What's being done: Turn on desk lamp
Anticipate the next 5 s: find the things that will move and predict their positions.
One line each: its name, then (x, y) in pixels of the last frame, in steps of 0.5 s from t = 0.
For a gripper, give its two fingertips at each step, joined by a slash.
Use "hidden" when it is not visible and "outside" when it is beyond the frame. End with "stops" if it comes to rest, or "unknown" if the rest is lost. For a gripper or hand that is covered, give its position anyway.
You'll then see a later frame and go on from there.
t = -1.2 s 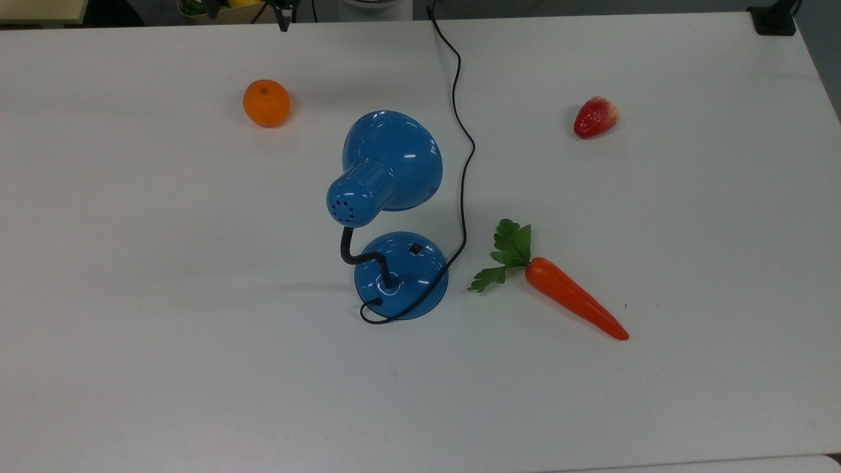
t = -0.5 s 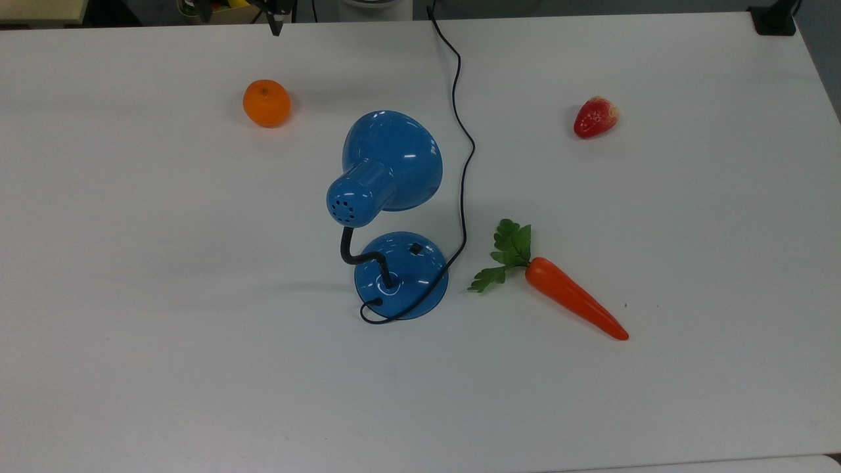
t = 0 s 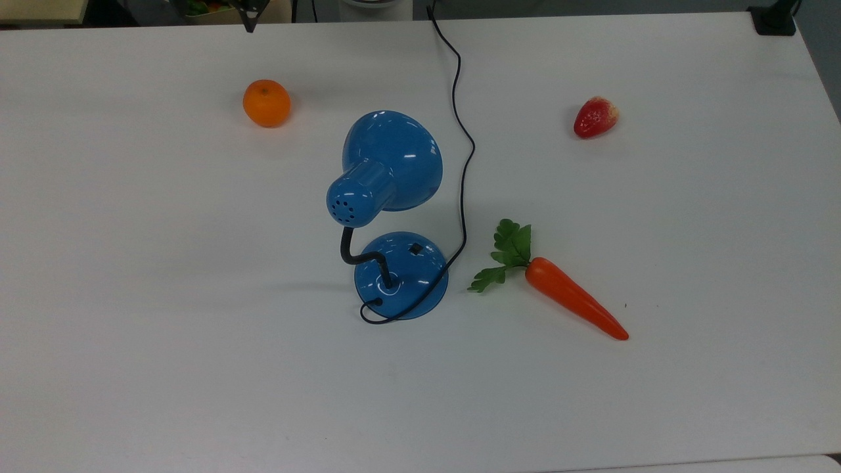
black robot gripper: (181, 16)/(250, 32) (179, 24)/(237, 37) (200, 51)/(228, 57) (242, 73)/(249, 74) (290, 112)/(297, 112) (330, 144)/(337, 144) (357, 165)/(365, 165) (375, 193)/(383, 193) (389, 220)/(396, 220) (395, 239)/(403, 239) (405, 246)/(413, 246)

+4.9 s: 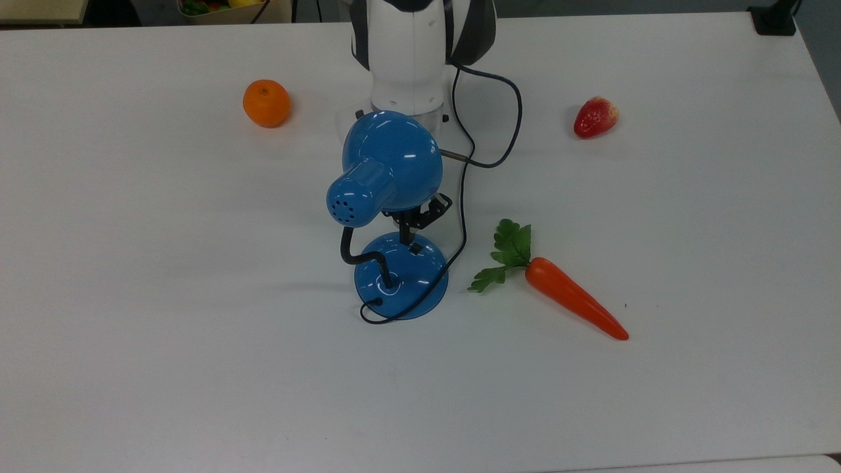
black robot gripper: (403, 244)/(411, 244) (409, 251)/(417, 251) (410, 253)/(418, 253) (410, 258)/(418, 258) (409, 256)/(417, 256) (399, 221)/(407, 221) (374, 147)/(382, 147) (326, 65)/(338, 67) (273, 44)/(316, 50) (240, 35)/(303, 45) (223, 29)/(291, 40)

